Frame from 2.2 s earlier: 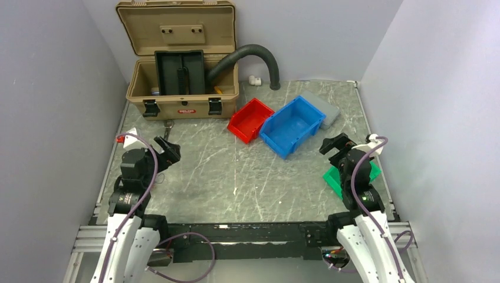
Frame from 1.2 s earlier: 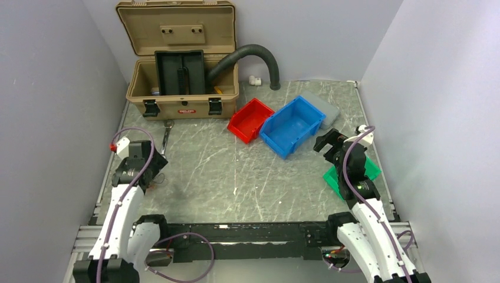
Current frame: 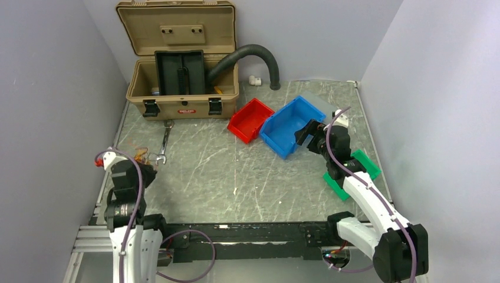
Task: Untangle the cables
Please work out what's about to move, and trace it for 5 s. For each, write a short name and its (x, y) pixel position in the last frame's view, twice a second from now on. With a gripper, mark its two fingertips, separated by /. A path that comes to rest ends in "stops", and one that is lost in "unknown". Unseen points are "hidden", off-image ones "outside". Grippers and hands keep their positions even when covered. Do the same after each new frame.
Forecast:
tangled bundle of coloured cables: (143, 159) (178, 143) (228, 143) (249, 158) (250, 162) (250, 162) (250, 161) (249, 156) (238, 155) (226, 155) (224, 154)
thin red-orange cable: (143, 159) (178, 145) (228, 145) (249, 161) (250, 163) (250, 163) (250, 163) (249, 157) (238, 156) (226, 156) (224, 155)
thin yellow cable: (142, 156) (178, 141) (228, 141) (249, 158) (250, 161) (250, 161) (250, 161) (248, 155) (237, 154) (226, 155) (224, 154)
robot's left gripper: (150, 166)/(150, 166) (177, 148)/(177, 148) (229, 151)/(229, 151) (243, 157)/(245, 158) (238, 148)/(247, 155) (241, 154)/(247, 156) (245, 157)/(245, 157) (226, 148)/(226, 148) (212, 144)/(212, 144) (221, 144)/(233, 147) (207, 147)/(221, 149)
robot's right gripper: (296, 132)/(314, 139) (292, 131)/(310, 137) (285, 134)/(302, 136) (268, 149)/(284, 148) (258, 154)/(270, 151) (262, 156)/(271, 155) (264, 156)/(264, 156) (279, 147)/(279, 147) (290, 146)/(290, 147) (260, 157)/(270, 154) (256, 156)/(266, 152)

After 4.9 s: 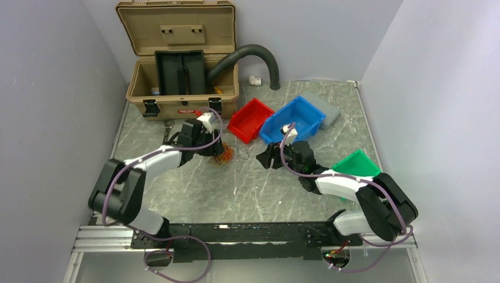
tangled bundle of coloured cables: (223, 154) (224, 153) (236, 156) (237, 154) (229, 148) (226, 146) (245, 159) (246, 158) (248, 155) stops
thin red-orange cable: (223, 155) (224, 154) (237, 157) (240, 156) (241, 148) (241, 147) (250, 167) (252, 173) (252, 174) (252, 174) (256, 167)
thin yellow cable: (223, 154) (224, 153) (236, 156) (236, 154) (228, 148) (224, 145) (244, 157) (245, 155) (247, 149) stops
robot's left gripper: (212, 148)/(224, 149) (207, 140)/(219, 140) (230, 148)/(230, 148) (233, 150)/(233, 150) (211, 148)/(211, 148) (209, 142)/(209, 142) (235, 150)/(235, 150) (237, 151)/(238, 153) (232, 146)/(239, 155) (243, 154)/(249, 162) (246, 156)/(246, 156)
robot's right gripper: (256, 156)/(266, 153) (254, 157)/(263, 154) (246, 161)/(255, 157) (247, 161)/(247, 161) (275, 144)/(275, 144) (274, 147)/(282, 147) (250, 162)/(261, 155) (246, 166)/(246, 166) (251, 158)/(251, 157) (249, 162)/(249, 162) (255, 156)/(255, 156)

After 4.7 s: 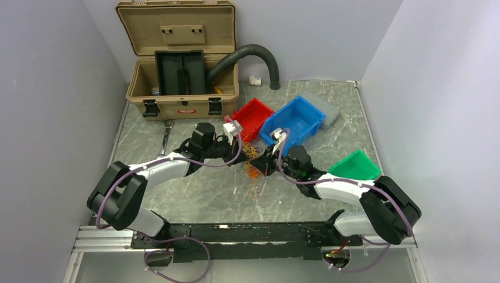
tangled bundle of coloured cables: (251, 160) (252, 153) (248, 155) (244, 157) (243, 158) (243, 156) (236, 156) (236, 159) (237, 161) (236, 163) (226, 166)
thin red-orange cable: (253, 174) (258, 162) (254, 161) (252, 161) (254, 160) (260, 157) (262, 159) (255, 160) (256, 160) (253, 161) (240, 161)
thin yellow cable: (250, 153) (250, 147) (247, 152) (244, 156) (244, 157) (243, 155) (235, 156) (233, 159) (232, 161) (232, 162) (222, 165)
robot's left gripper: (249, 158)/(249, 158) (234, 146)/(234, 146) (190, 141)/(190, 141) (218, 145)/(233, 150) (232, 152)/(241, 155) (210, 146)/(210, 146) (191, 142)/(191, 142) (195, 142)/(207, 143) (235, 145)/(247, 154) (254, 157)/(261, 163) (241, 161)/(241, 161)
robot's right gripper: (250, 161)/(250, 161) (268, 150)/(268, 150) (291, 147)/(291, 147) (266, 153)/(267, 153) (277, 148)/(277, 148) (311, 153)/(312, 153) (290, 152)/(292, 152) (259, 160)/(271, 155) (272, 149)/(284, 147) (281, 147)/(294, 147) (288, 148)/(298, 149)

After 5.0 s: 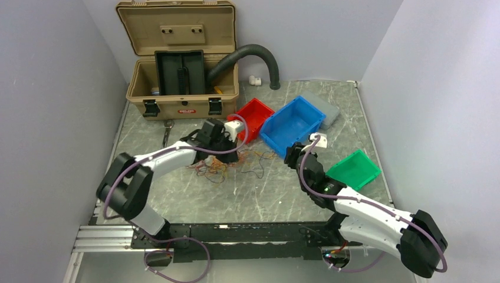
tangled bundle of coloured cables: (225, 167) (221, 171) (231, 176) (235, 179) (236, 178) (236, 177) (236, 172) (236, 168) (231, 166) (221, 167) (220, 167)
thin red-orange cable: (238, 161) (238, 166) (246, 164) (252, 165) (252, 164) (254, 162) (258, 160) (262, 158) (257, 157) (243, 158) (241, 158)
thin yellow cable: (221, 165) (220, 170) (230, 172) (235, 175) (236, 174) (236, 171) (236, 165) (237, 159) (231, 156) (220, 155) (220, 155)
robot's left gripper: (239, 160)/(239, 160) (241, 166)/(241, 166) (251, 163)/(251, 163) (253, 166)/(253, 166) (251, 162)/(251, 162) (254, 164)/(254, 164) (254, 163)/(254, 163) (237, 147)/(237, 147) (218, 146)/(218, 146) (197, 150)/(197, 150) (202, 151)/(202, 151)
robot's right gripper: (288, 147)/(297, 148) (257, 159)/(268, 155) (250, 174)/(255, 168) (257, 165)/(257, 165) (256, 168)/(266, 162) (250, 169)/(256, 162) (255, 163)/(255, 162) (279, 153)/(279, 153) (296, 159)/(296, 159) (301, 159)/(313, 162) (254, 166)/(270, 165)

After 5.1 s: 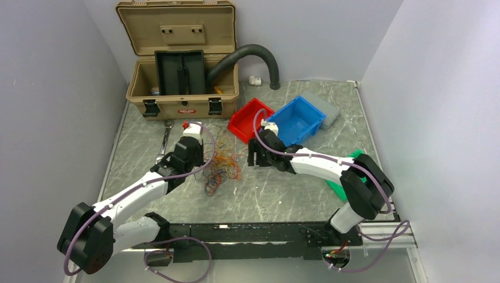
tangled bundle of coloured cables: (220, 167) (220, 167) (220, 167) (219, 167) (227, 159) (210, 173) (206, 177) stops
thin red-orange cable: (241, 158) (238, 159) (237, 159) (237, 159) (254, 145) (343, 136) (314, 128) (294, 119) (289, 120) (290, 127) (291, 129)
thin yellow cable: (220, 155) (220, 155) (219, 154) (217, 154) (217, 150) (200, 155) (199, 153) (202, 149) stops
robot's left gripper: (201, 151)/(201, 151) (200, 151)/(200, 151) (199, 151)/(199, 151) (193, 150)/(193, 150) (172, 155)/(172, 155) (159, 161)/(159, 161) (171, 157)/(171, 157) (183, 151)/(183, 151) (185, 151)/(185, 151) (188, 149)/(188, 149) (189, 150)/(189, 150)
robot's right gripper: (249, 160)/(265, 159) (241, 151)/(258, 153) (235, 148)/(249, 155) (248, 154)/(248, 154) (297, 128)/(297, 128) (371, 122)/(371, 122) (351, 102)/(351, 102) (315, 85)/(316, 85) (308, 88)/(310, 89) (277, 99)/(299, 104) (231, 150)/(247, 145)

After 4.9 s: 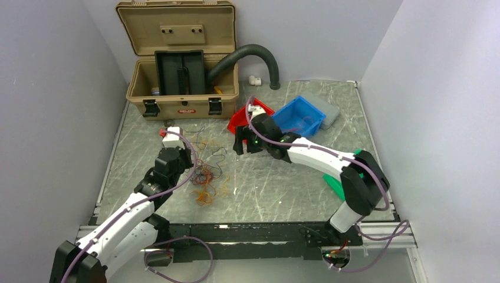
tangled bundle of coloured cables: (205, 177) (205, 177) (209, 174) (216, 169) (221, 166) (221, 166) (221, 166) (221, 166) (221, 166) (219, 166) (217, 166)
thin yellow cable: (205, 148) (205, 148) (216, 142) (238, 131) (256, 122) (257, 118) (248, 120) (233, 122) (226, 121) stops
robot's left gripper: (189, 149)/(189, 149) (189, 150)/(189, 150) (188, 149)/(188, 149) (180, 152)/(180, 152) (180, 150)/(180, 150) (180, 148)/(180, 148) (175, 154)/(192, 152) (190, 148)/(210, 152) (200, 146)/(218, 156) (206, 139)/(223, 150) (196, 109)/(216, 113)
robot's right gripper: (234, 147)/(251, 143) (211, 146)/(226, 139) (213, 142)/(213, 142) (269, 105)/(269, 105) (320, 102)/(320, 102) (320, 91)/(320, 92) (286, 81)/(286, 81) (241, 87)/(241, 87) (231, 88)/(231, 88) (233, 88)/(233, 88) (233, 92)/(233, 92)

